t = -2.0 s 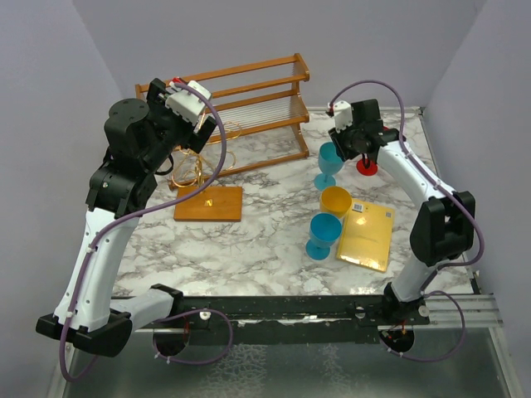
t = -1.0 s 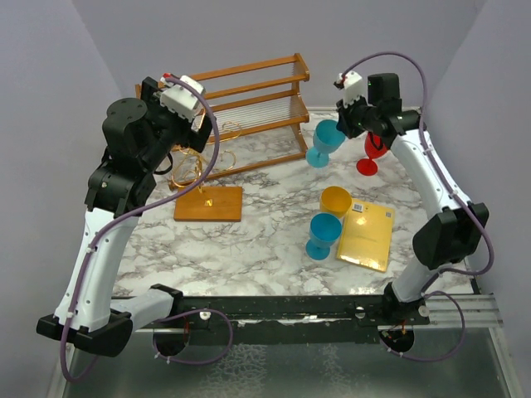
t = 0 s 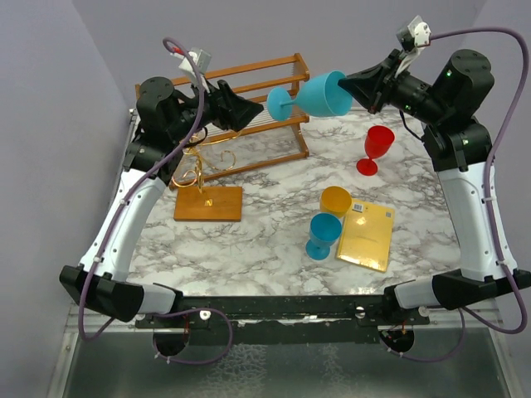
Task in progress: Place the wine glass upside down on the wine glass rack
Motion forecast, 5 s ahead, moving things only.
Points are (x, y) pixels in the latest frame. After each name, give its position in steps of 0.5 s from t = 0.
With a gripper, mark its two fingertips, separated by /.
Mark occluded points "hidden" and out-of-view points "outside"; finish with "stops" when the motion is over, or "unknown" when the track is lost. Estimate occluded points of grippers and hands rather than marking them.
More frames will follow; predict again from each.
light blue wine glass: (316, 96) (315, 98) (313, 104) (292, 107) (237, 108) (183, 156) (159, 194) (157, 201) (166, 191) (167, 179) (160, 175)
robot's left gripper: (246, 99)/(262, 105) (266, 106)/(274, 107) (276, 109)/(277, 109) (260, 104)/(260, 104) (198, 90)/(199, 91) (134, 127)/(135, 128) (125, 172)/(125, 173) (137, 167)/(138, 168) (158, 157)/(158, 158) (156, 145)/(156, 146) (148, 141)/(148, 142)
robot's right gripper: (340, 80)/(341, 79) (339, 82)/(340, 81) (337, 87)/(338, 85) (331, 102)/(347, 83) (329, 145)/(349, 114) (322, 176)/(338, 148) stops

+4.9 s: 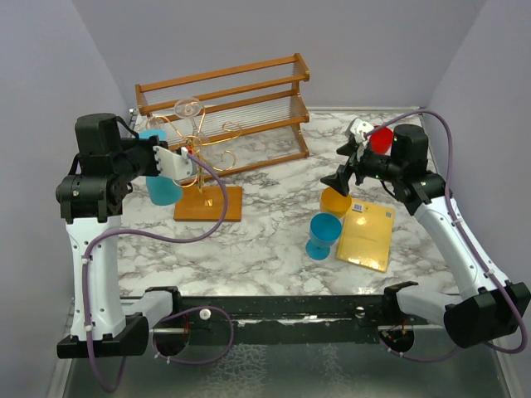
light blue wine glass: (162, 175) (155, 176) (154, 183) (160, 190) (163, 191) (165, 187) (166, 182) stops
yellow wine glass: (334, 206) (334, 206) (334, 206) (334, 206) (334, 206) (334, 206) (334, 206) (334, 206) (334, 204) (332, 200) (328, 167)
robot's left gripper: (149, 141)/(149, 142) (143, 142)/(143, 143) (141, 151)/(141, 152) (148, 155)/(148, 156) (154, 156)/(154, 159) (157, 163)/(158, 169) (158, 164)/(159, 174) (161, 161)/(165, 187) (170, 144)/(181, 184) (172, 137)/(185, 177) (170, 124)/(191, 163)
robot's right gripper: (321, 179)/(336, 151) (321, 179)/(336, 151) (321, 179)/(336, 151) (321, 179)/(336, 151) (321, 179)/(336, 151) (321, 179)/(336, 151) (327, 178)/(344, 151) (336, 185)/(351, 164) (340, 194)/(347, 185) (337, 187)/(338, 186) (333, 152)/(334, 151)

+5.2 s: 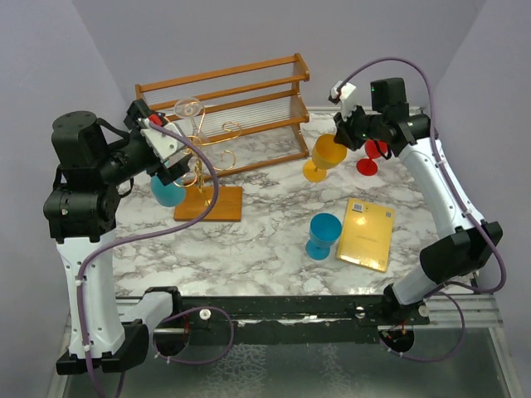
yellow wine glass: (326, 155) (323, 119) (313, 110) (309, 110) (309, 113) (306, 116) (293, 115) (266, 95) (256, 100) (252, 113) (248, 128)
robot's left gripper: (168, 115)/(193, 153) (182, 92)/(210, 116) (219, 95)/(234, 101) (262, 111)/(271, 112) (269, 112)/(273, 112) (269, 112)/(270, 112) (249, 101)/(249, 101) (216, 63)/(216, 64) (220, 71)/(221, 72) (231, 82)/(231, 83) (235, 100)/(236, 101)
robot's right gripper: (333, 140)/(334, 139) (337, 104)/(339, 103) (334, 94)/(335, 92) (331, 94)/(332, 92) (329, 98)/(330, 96) (328, 100)/(332, 96) (332, 125)/(354, 93) (331, 159)/(351, 128) (326, 186)/(343, 156) (327, 187)/(345, 160) (328, 187)/(346, 159)

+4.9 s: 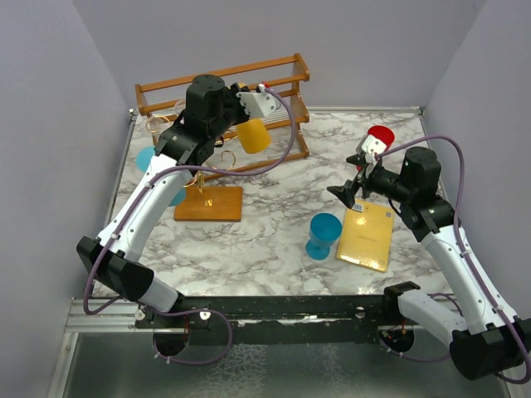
yellow wine glass: (250, 125) (241, 134) (231, 140) (225, 151) (224, 160) (228, 163) (235, 160) (240, 155) (237, 152) stops
robot's left gripper: (235, 96)/(235, 96) (230, 106)/(230, 107) (221, 109)/(221, 110) (217, 120)/(217, 120) (221, 129)/(221, 130) (227, 131)/(227, 131) (234, 130)/(234, 130) (240, 123)/(240, 123) (231, 119)/(232, 120) (231, 123)/(231, 125) (230, 124)/(230, 128)

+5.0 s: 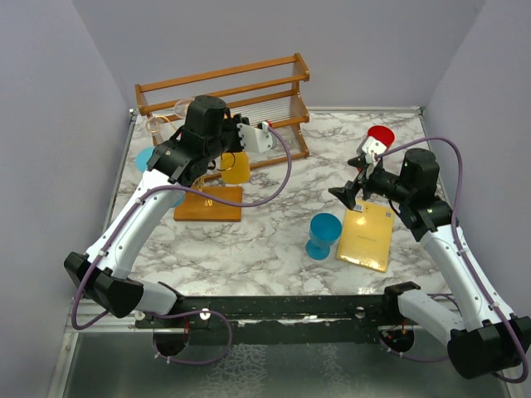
red wine glass: (376, 148) (376, 148) (376, 148) (376, 148) (376, 148) (376, 148) (376, 148) (375, 148) (374, 146) (375, 135) (372, 118)
robot's left gripper: (230, 124)/(231, 128) (227, 119)/(230, 129) (217, 120)/(221, 137) (214, 117)/(218, 138) (209, 117)/(216, 139) (198, 105)/(215, 133) (195, 103)/(217, 132) (197, 105)/(219, 133) (200, 106)/(222, 135) (196, 98)/(226, 127) (213, 100)/(244, 126)
robot's right gripper: (329, 188)/(348, 162) (329, 188)/(348, 162) (329, 188)/(347, 162) (330, 187)/(349, 161) (349, 167)/(376, 149) (384, 135)/(415, 129) (387, 129)/(406, 124) (385, 138)/(397, 136) (384, 135)/(387, 134) (385, 127)/(387, 127) (392, 102)/(393, 101)

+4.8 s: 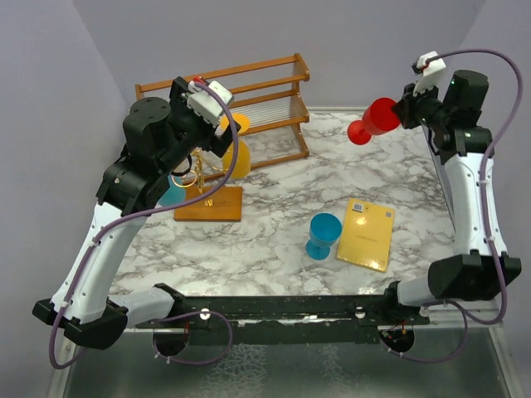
red wine glass: (376, 120) (364, 115) (349, 116) (342, 117) (339, 119) (334, 128) (317, 135) (274, 154) (239, 176) (218, 192) (211, 195)
robot's left gripper: (204, 97)/(236, 124) (232, 102)/(261, 126) (271, 106)/(289, 117) (290, 120)/(301, 121) (299, 125)/(301, 125) (295, 122)/(296, 122) (277, 116)/(278, 116) (237, 118)/(238, 119) (202, 146)/(202, 147) (197, 159)/(197, 160) (194, 160)/(194, 160)
robot's right gripper: (392, 107)/(393, 106) (384, 100)/(386, 99) (370, 97)/(371, 96) (362, 99)/(363, 98) (360, 101)/(361, 99) (354, 111)/(357, 105) (350, 127)/(367, 103) (351, 148)/(371, 117) (340, 172)/(356, 146) stops

